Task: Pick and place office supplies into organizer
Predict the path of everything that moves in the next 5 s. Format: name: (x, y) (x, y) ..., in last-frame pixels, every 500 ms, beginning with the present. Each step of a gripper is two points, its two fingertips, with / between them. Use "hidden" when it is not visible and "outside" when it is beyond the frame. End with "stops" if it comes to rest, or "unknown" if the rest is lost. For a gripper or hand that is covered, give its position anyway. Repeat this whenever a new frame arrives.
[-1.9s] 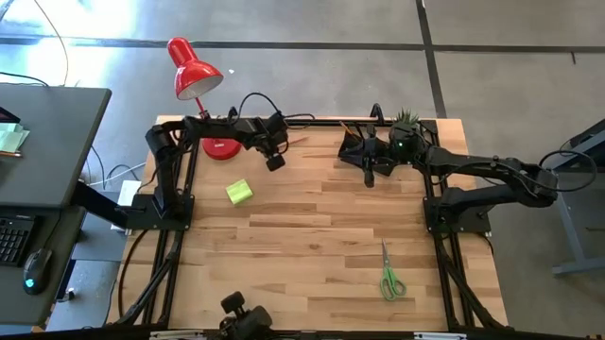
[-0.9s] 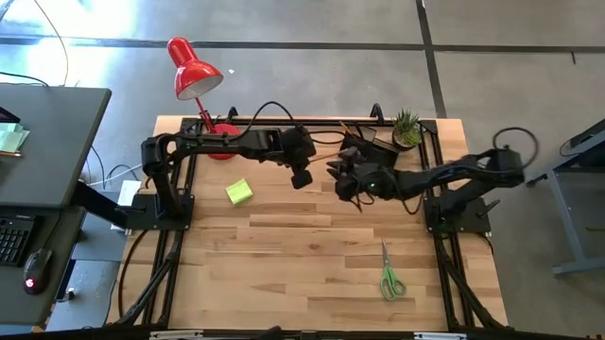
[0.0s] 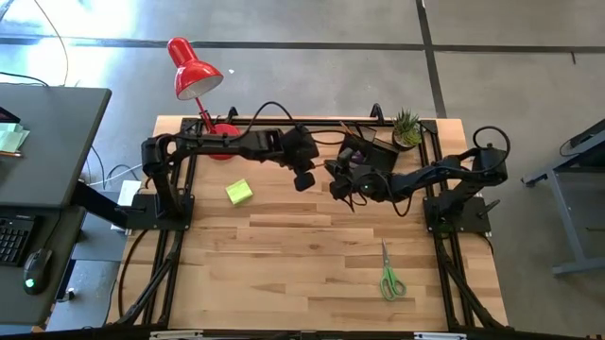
wooden pencil: (324, 164) (325, 170) (325, 170) (346, 150) (361, 131) (365, 125) (364, 124) (352, 135) (340, 139) (340, 143) (340, 147)
robot's left gripper: (313, 166)/(313, 166) (316, 170)/(316, 170) (315, 168)/(315, 168) (311, 158)/(311, 158) (313, 158)/(313, 158) (316, 159)/(316, 159) (329, 154)/(329, 154) (326, 143)/(326, 144) (327, 137)/(331, 146) (325, 134)/(331, 145) (331, 144)/(331, 147)
robot's right gripper: (324, 165)/(324, 162) (324, 165)/(324, 161) (323, 167)/(323, 166) (326, 157)/(326, 157) (338, 136)/(338, 135) (363, 125)/(364, 125) (366, 119)/(367, 118) (342, 137)/(342, 136) (336, 141)/(336, 140) (332, 150)/(332, 148) (332, 149)/(332, 148)

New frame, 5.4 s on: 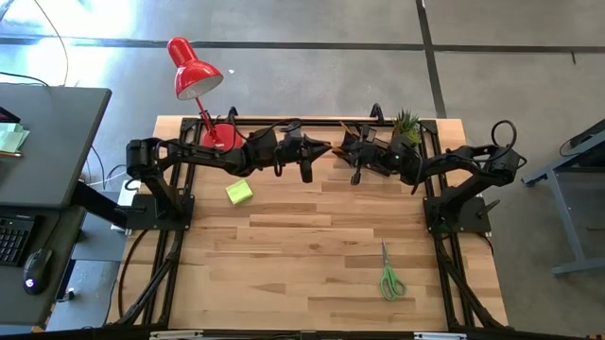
wooden pencil: (340, 150) (340, 154) (340, 157) (340, 160) (340, 160) (340, 159) (338, 159) (346, 147) (354, 135) (357, 129) (353, 132)
robot's left gripper: (331, 145)/(332, 147) (331, 148)/(331, 148) (331, 151)/(331, 152) (329, 154)/(329, 155) (329, 154)/(329, 154) (330, 155)/(330, 155) (329, 154)/(330, 155) (321, 145)/(325, 156) (321, 145)/(325, 157) (321, 146)/(324, 156) (317, 148)/(320, 158)
robot's right gripper: (332, 150)/(332, 149) (330, 158)/(331, 157) (330, 162)/(331, 157) (330, 160)/(330, 160) (330, 161)/(330, 159) (330, 162)/(330, 160) (326, 158)/(326, 158) (336, 131)/(337, 130) (352, 121)/(352, 120) (353, 125)/(357, 121) (346, 139)/(349, 133)

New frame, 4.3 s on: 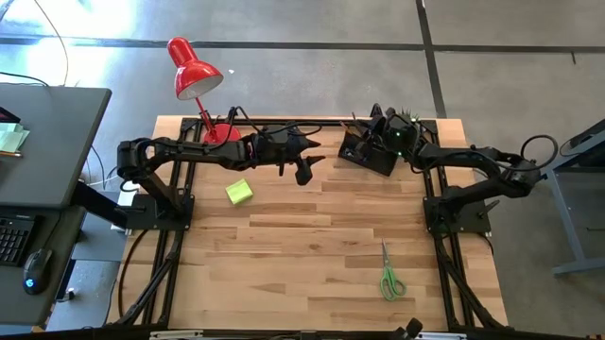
green-handled scissors: (390, 274) (390, 274) (390, 274) (390, 274) (390, 274) (390, 274) (390, 274) (390, 274) (390, 272) (363, 259) (362, 181)
robot's left gripper: (321, 145)/(324, 156) (320, 146)/(323, 157) (314, 159)/(316, 170) (312, 176)/(311, 188) (311, 182)/(310, 193) (311, 208)/(309, 221) (315, 208)/(315, 220) stops
robot's right gripper: (354, 124)/(356, 121) (349, 130)/(354, 124) (343, 159)/(345, 152) (361, 215)/(358, 208) (376, 250)/(370, 244) (384, 283)/(377, 279) (387, 291)/(380, 287) (386, 290)/(380, 288) (381, 288)/(379, 287) (353, 259)/(353, 259) (360, 165)/(361, 165)

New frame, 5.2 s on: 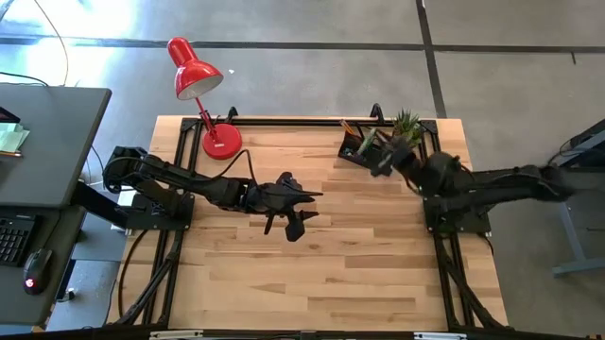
green-handled scissors: (366, 144) (364, 126) (360, 130) (354, 131) stops
robot's left gripper: (315, 201)/(318, 213) (317, 204)/(320, 215) (312, 202)/(315, 214) (293, 193)/(296, 204) (290, 198)/(293, 208) (269, 191)/(274, 202) (247, 187)/(252, 197) (227, 184)/(231, 194) (234, 192)/(235, 202) (252, 192)/(253, 203) (241, 184)/(248, 192)
robot's right gripper: (373, 132)/(374, 132) (372, 107)/(373, 107) (363, 117)/(365, 116) (363, 119)/(369, 115) (340, 170)/(340, 162) (337, 177)/(337, 170) stops

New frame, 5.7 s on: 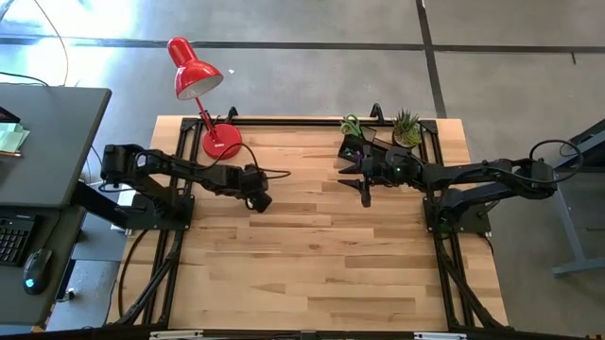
yellow-green sticky note pad: hidden hidden (273, 201) (287, 208) (293, 209) (295, 209) (299, 212) (300, 212) (299, 210) stops
robot's left gripper: (252, 188)/(259, 194) (291, 201)/(294, 209) (259, 187)/(266, 196) (277, 201)/(281, 210) (270, 194)/(274, 204) (279, 198)/(283, 207) (286, 207)/(291, 215) (288, 208)/(293, 216) stops
robot's right gripper: (338, 180)/(338, 173) (339, 185)/(339, 178) (335, 192)/(335, 184) (330, 202)/(329, 195) (321, 216)/(319, 209) (310, 218)/(307, 212) (308, 218)/(305, 212) (310, 223)/(307, 217) (308, 216)/(304, 210) (308, 208)/(305, 203) (306, 233)/(304, 227)

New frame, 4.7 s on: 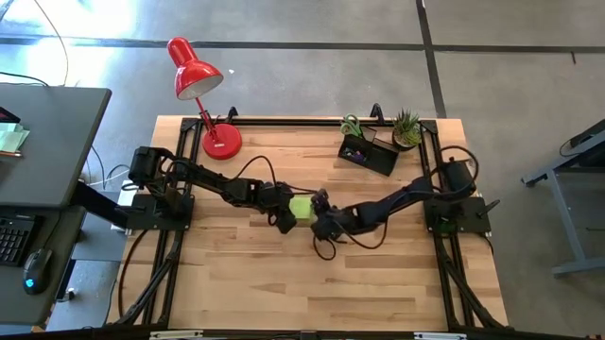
robot's left gripper: (288, 210)/(293, 218) (291, 205)/(296, 213) (295, 211)/(300, 219) (295, 211)/(299, 219) (295, 212)/(299, 220) (292, 216)/(295, 224) (296, 204)/(299, 213) (276, 170)/(283, 178) (284, 178)/(290, 185) (287, 185)/(293, 192) (288, 186)/(293, 194)
robot's right gripper: (313, 211)/(310, 205) (307, 226)/(305, 219) (307, 224)/(305, 217) (306, 216)/(305, 210) (308, 208)/(308, 206) (310, 204)/(310, 204) (321, 213)/(320, 212) (311, 211)/(309, 205) (311, 207)/(308, 202) (309, 203)/(307, 198) (309, 201)/(308, 199)

